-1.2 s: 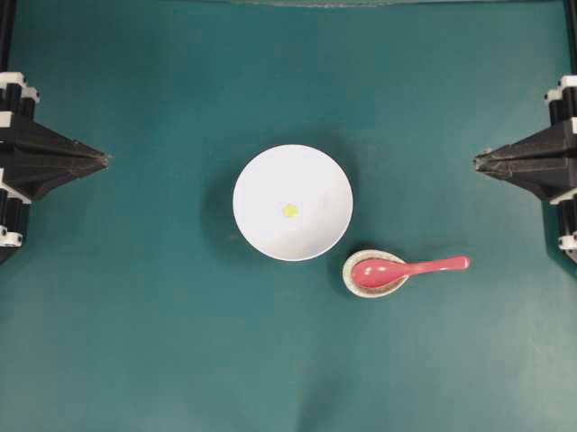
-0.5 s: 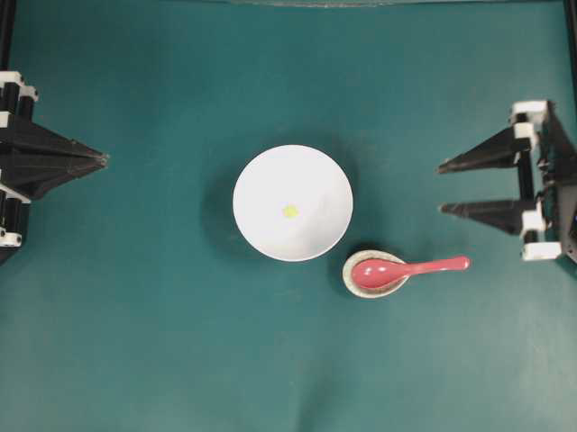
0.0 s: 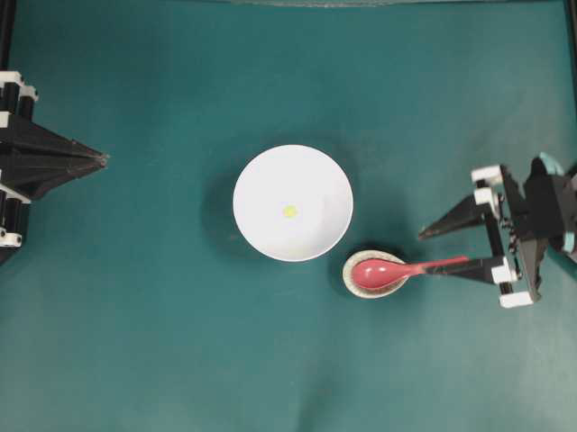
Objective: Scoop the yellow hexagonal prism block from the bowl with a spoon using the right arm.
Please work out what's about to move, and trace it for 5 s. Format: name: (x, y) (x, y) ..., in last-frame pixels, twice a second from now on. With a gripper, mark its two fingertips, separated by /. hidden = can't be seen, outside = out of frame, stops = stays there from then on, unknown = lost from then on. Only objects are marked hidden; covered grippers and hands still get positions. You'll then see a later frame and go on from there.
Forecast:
red spoon: (400, 271) (400, 271) (400, 271) (400, 271) (389, 275) (383, 267) (360, 218) (335, 194) (329, 199) (318, 204) (295, 207)
yellow hexagonal block: (290, 211) (290, 211) (290, 211) (290, 211) (290, 211) (290, 211) (290, 211) (290, 211) (285, 211) (275, 211) (255, 208)
robot's left gripper: (96, 145)/(95, 155) (97, 146)/(97, 156) (98, 146)/(97, 156) (99, 147)/(98, 157) (100, 148)/(99, 158) (102, 150)/(102, 160) stops
robot's right gripper: (433, 281)/(422, 225) (429, 289)/(420, 238) (429, 291)/(420, 243) (425, 288)/(418, 249) (414, 288)/(408, 257) (408, 280)/(403, 245) (381, 231)/(382, 197) (351, 205)/(357, 174) (346, 211)/(351, 181) (325, 212)/(331, 183) (295, 215)/(301, 185)

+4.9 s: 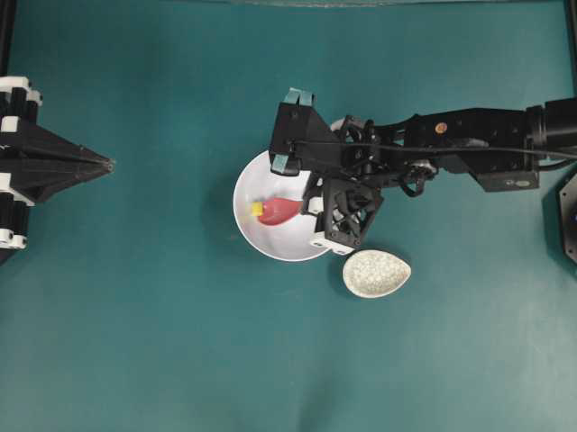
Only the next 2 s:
red spoon: (297, 208) (290, 204) (289, 196) (289, 187) (317, 167)
yellow hexagonal block: (257, 209) (251, 205) (252, 196) (254, 187) (289, 166)
robot's right gripper: (300, 217)/(306, 187) (292, 213)/(299, 183) (290, 209)/(297, 179) (303, 199)/(309, 169) (345, 182)/(349, 148)

